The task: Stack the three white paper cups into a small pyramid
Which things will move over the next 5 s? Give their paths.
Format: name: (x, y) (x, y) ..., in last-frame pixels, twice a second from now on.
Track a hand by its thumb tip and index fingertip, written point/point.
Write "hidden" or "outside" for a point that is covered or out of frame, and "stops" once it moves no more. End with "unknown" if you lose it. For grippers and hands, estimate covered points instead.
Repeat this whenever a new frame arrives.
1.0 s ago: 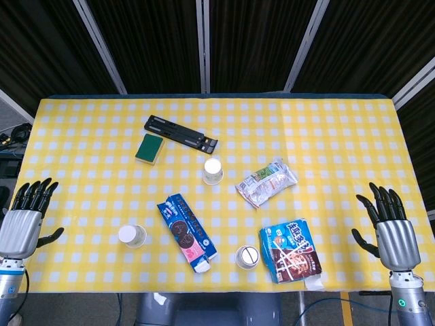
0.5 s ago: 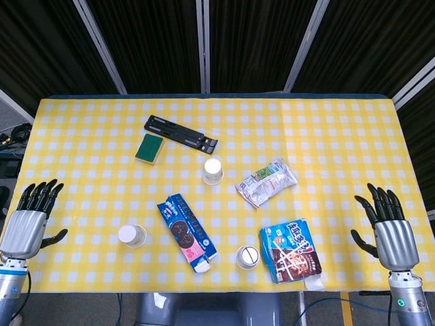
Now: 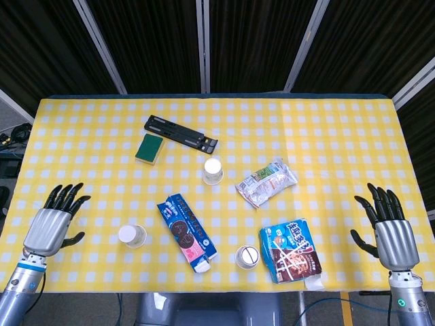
white paper cup: (133, 236) (133, 236) (136, 235) (139, 227) (150, 199) (170, 174) (188, 171) (197, 171) stops
left robot hand: (84, 233)/(90, 197) (111, 240)/(124, 212) (125, 243)/(137, 222) (129, 236)/(140, 216) (140, 208)/(151, 188) (162, 182)/(172, 161) (182, 177)/(191, 157) (191, 178)/(202, 151) (184, 181)/(196, 147) (139, 197)/(148, 156) (94, 222)/(95, 177)
right robot hand: (352, 231)/(355, 197) (353, 230)/(356, 197) (354, 230)/(358, 196) (354, 230)/(358, 196) (355, 229)/(359, 195) (358, 226)/(363, 193) (364, 223)/(370, 189) (365, 222)/(371, 189) (362, 223)/(367, 190) (357, 227)/(363, 192) (336, 240)/(335, 202)

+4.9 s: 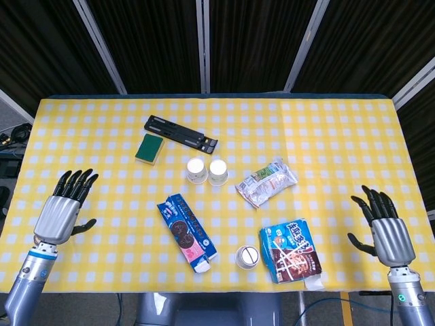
white paper cup with black line: (247, 257) (247, 257) (247, 257) (247, 257) (247, 257) (247, 256) (246, 249) (249, 215) (226, 177) (210, 165) (210, 164)
left robot hand: (95, 220)/(97, 175) (87, 228)/(88, 183) (86, 227)/(87, 181) (86, 227)/(86, 181) (87, 227)/(88, 181) (88, 227)/(89, 181) (88, 227)/(89, 181) (86, 225)/(87, 180) (86, 221)/(88, 176) (86, 219)/(86, 174) (88, 222)/(90, 177)
right robot hand: (349, 234)/(351, 197) (285, 261)/(268, 221) (257, 264)/(238, 233) (250, 267)/(231, 238) (252, 268)/(235, 242) (254, 267)/(239, 243) (253, 259)/(241, 238) (256, 227)/(247, 205) (230, 187)/(224, 166) (211, 173)/(206, 151) (211, 172)/(206, 151)

